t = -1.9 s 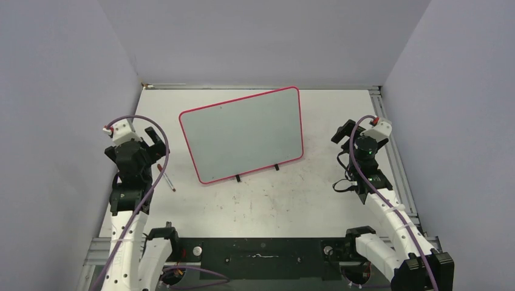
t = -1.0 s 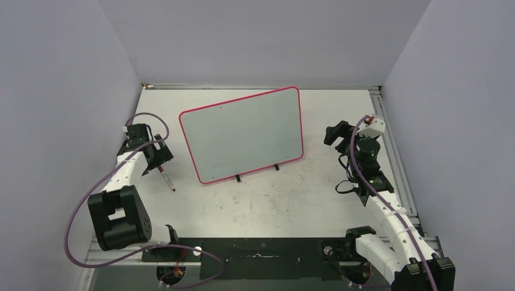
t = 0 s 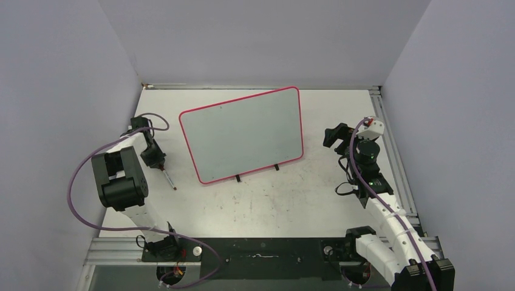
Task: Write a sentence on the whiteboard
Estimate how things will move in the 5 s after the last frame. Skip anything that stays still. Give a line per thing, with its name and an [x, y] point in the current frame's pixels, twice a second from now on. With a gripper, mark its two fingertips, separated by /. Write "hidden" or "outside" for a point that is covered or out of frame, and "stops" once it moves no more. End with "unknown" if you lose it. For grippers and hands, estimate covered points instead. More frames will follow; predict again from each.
white marker pen: [168, 178] [175, 182] [182, 186] [193, 185] [205, 183] [225, 178] [259, 187] [264, 195] stops
red marker cap: [162, 168] [167, 172] [172, 175] [184, 176] [196, 176] [215, 171] [245, 182] [249, 189] [249, 191] [249, 195] [249, 197]
robot's left gripper: [159, 167]/[161, 166] [161, 175]/[164, 174] [168, 173]/[170, 171] [194, 174]/[196, 172] [199, 173]/[201, 171] [200, 161]/[214, 156] [231, 166]/[242, 181] [243, 185]/[248, 206] [253, 194]/[255, 205] [253, 202]/[254, 205] [250, 198]/[251, 201]
robot's right gripper: [328, 130]/[349, 136] [316, 132]/[337, 134] [244, 164]/[261, 150] [205, 199]/[217, 184] [214, 191]/[215, 190] [228, 180]/[230, 178] [261, 194]/[263, 193] [265, 201]/[266, 200] [263, 206]/[264, 205] [262, 200]/[267, 192] [264, 189]/[271, 182]

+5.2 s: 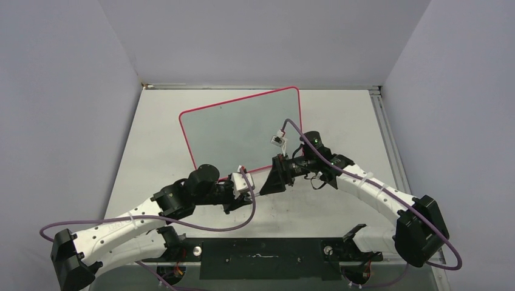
white marker pen: [264, 194] [264, 193] [264, 193] [265, 192] [269, 191] [275, 185] [280, 177] [281, 170] [280, 167] [284, 163] [284, 161]
red marker cap: [249, 198] [249, 198] [249, 198] [249, 197] [250, 198] [248, 196] [247, 193] [246, 197] [245, 207] stops
robot's left gripper: [251, 197]/[252, 201] [252, 199]/[252, 202] [252, 199]/[253, 203] [250, 192]/[254, 207] [251, 200]/[252, 202] [254, 192]/[255, 195] [248, 193]/[249, 196] [252, 203]/[254, 204] [245, 204]/[248, 205] [238, 198]/[254, 204] [220, 160]/[238, 165]
robot's right gripper: [260, 193]/[264, 188] [255, 199]/[256, 195] [255, 198]/[256, 196] [258, 197]/[258, 196] [261, 193]/[262, 192] [270, 184]/[270, 183] [278, 179]/[279, 177] [279, 169]/[280, 168] [277, 167]/[279, 165] [281, 162]/[284, 160] [286, 159]/[288, 157]

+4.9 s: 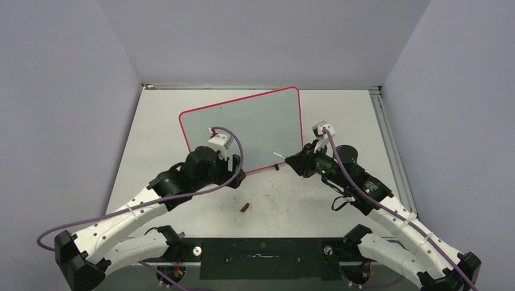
white marker pen: [289, 159] [263, 166] [231, 150] [219, 145] [211, 141] [209, 138] [207, 140] [204, 136] [203, 139] [203, 135] [203, 134]
robot's left gripper: [227, 168]/[244, 174] [183, 131]/[202, 132] [177, 126]/[192, 127] [182, 120]/[188, 121] stops
robot's right gripper: [286, 159]/[289, 158] [260, 166]/[262, 164] [228, 150]/[231, 148] [214, 144]/[216, 142] [208, 141]/[210, 139] [206, 137]/[209, 135] [203, 139]/[205, 136] [200, 137]/[203, 134] [200, 138]/[203, 136] [200, 133]/[203, 131] [201, 132]/[203, 129]

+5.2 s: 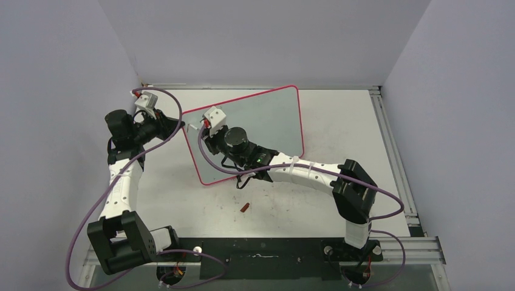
robot's right gripper: [202, 133]/[204, 131] [206, 140]/[209, 138] [207, 143]/[210, 140] [207, 138]/[210, 136] [207, 134]/[209, 132] [210, 142]/[213, 140] [213, 147]/[215, 145] [213, 143]/[216, 141] stops

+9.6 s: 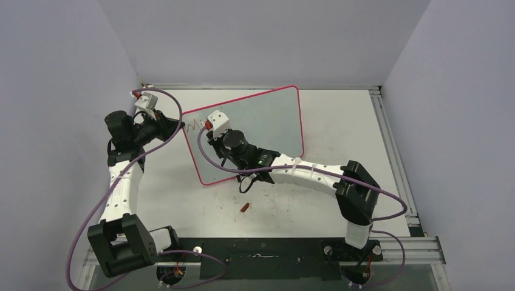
white marker pen: [211, 133] [214, 128] [213, 130] [213, 131] [212, 132] [212, 133] [213, 134] [213, 132] [219, 134] [254, 145] [269, 186]
robot's left gripper: [182, 122]/[184, 122] [182, 122]/[183, 122] [182, 122]/[183, 123] [182, 122]/[183, 123] [182, 122]/[183, 123] [181, 122]/[183, 123] [181, 122]/[183, 123] [181, 122]/[183, 123] [176, 123]/[188, 126] [185, 117]/[207, 129] [248, 163]/[255, 189]
robot's right gripper: [212, 138]/[214, 135] [215, 133]/[218, 130] [216, 140]/[218, 137] [214, 138]/[216, 136] [214, 139]/[216, 137] [214, 141]/[217, 139] [218, 146]/[220, 144] [218, 139]/[221, 137] [218, 144]/[221, 142] [258, 145]/[260, 143] [267, 192]/[268, 191]

